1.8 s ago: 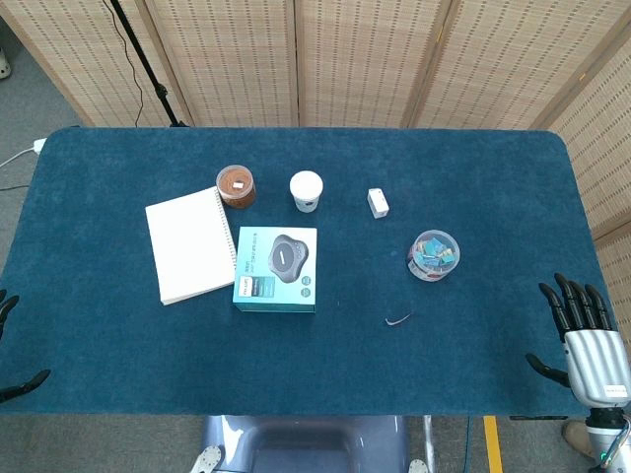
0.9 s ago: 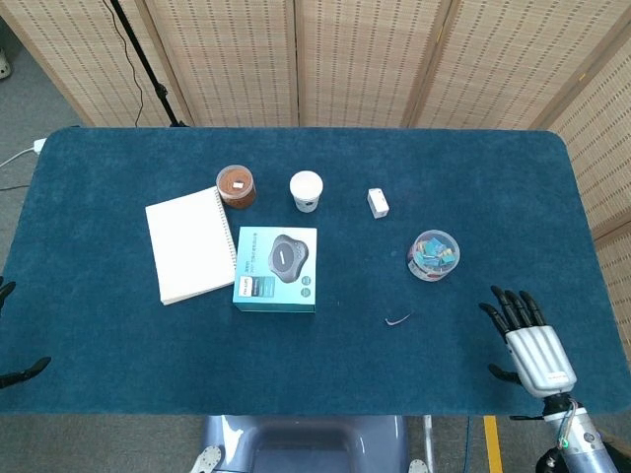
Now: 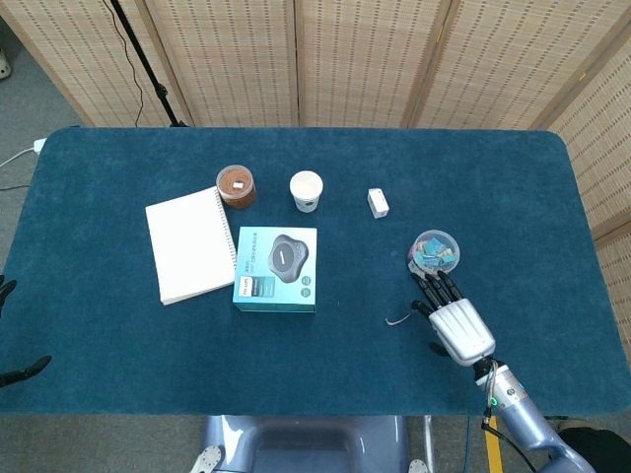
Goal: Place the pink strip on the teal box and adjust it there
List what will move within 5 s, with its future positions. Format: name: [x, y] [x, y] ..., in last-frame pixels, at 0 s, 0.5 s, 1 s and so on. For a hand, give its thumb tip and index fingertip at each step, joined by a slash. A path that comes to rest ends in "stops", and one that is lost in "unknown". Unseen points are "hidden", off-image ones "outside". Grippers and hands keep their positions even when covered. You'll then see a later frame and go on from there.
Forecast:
pink strip: [397, 320] [397, 320] [397, 320] [397, 320] [397, 320] [396, 319] [396, 317] [383, 293] [351, 266] [314, 265] [289, 271]
right robot hand: [430, 344]/[412, 305] [410, 327]/[393, 302] [408, 321]/[395, 302] [405, 318]/[394, 303] [404, 318]/[394, 304] [403, 317]/[394, 305] [403, 315]/[396, 303] [391, 291]/[383, 277] [357, 264]/[348, 251] [319, 263]/[308, 250] [294, 270]/[282, 258]

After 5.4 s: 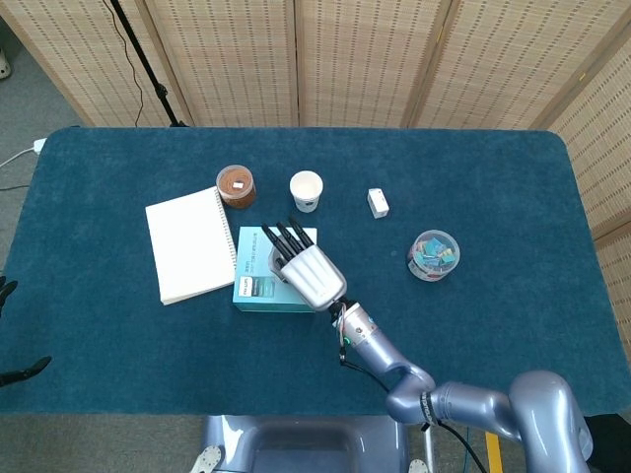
left robot hand: [50, 358]/[17, 282] [49, 358]/[15, 282] [54, 356]/[23, 279] [80, 339]/[67, 281] [118, 321]/[124, 262] [163, 312]/[181, 239] [226, 311]/[250, 246] [262, 318]/[275, 259] [272, 323]/[284, 267] [275, 329]/[287, 275] [275, 334]/[290, 282]
right robot hand: [291, 276]/[278, 263] [294, 278]/[280, 261] [337, 273]/[318, 242] [428, 293]/[414, 240] [496, 324]/[498, 257] [527, 341]/[543, 271] stops

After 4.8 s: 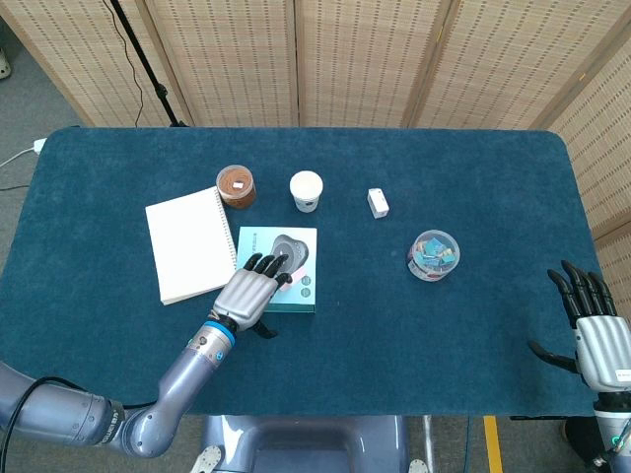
pink strip: [292, 279] [292, 279] [291, 280] [286, 282] [275, 285] [275, 285] [277, 286] [278, 286] [284, 286] stops
left robot hand: [277, 334]/[291, 281] [273, 335]/[288, 283] [270, 339]/[285, 287] [264, 339]/[278, 286] [257, 340]/[272, 287] [257, 340]/[272, 287] [256, 337]/[271, 285] [257, 339]/[272, 287] [263, 341]/[278, 289] stops

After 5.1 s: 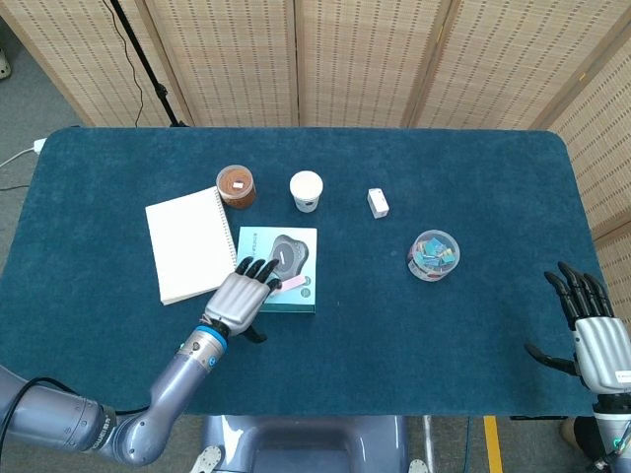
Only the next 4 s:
left robot hand: [266, 338]/[281, 286] [265, 336]/[279, 284] [263, 339]/[278, 288] [258, 338]/[273, 285] [258, 340]/[274, 288] [257, 342]/[273, 289] [251, 334]/[265, 278] [219, 325]/[231, 259] [152, 317]/[155, 240]

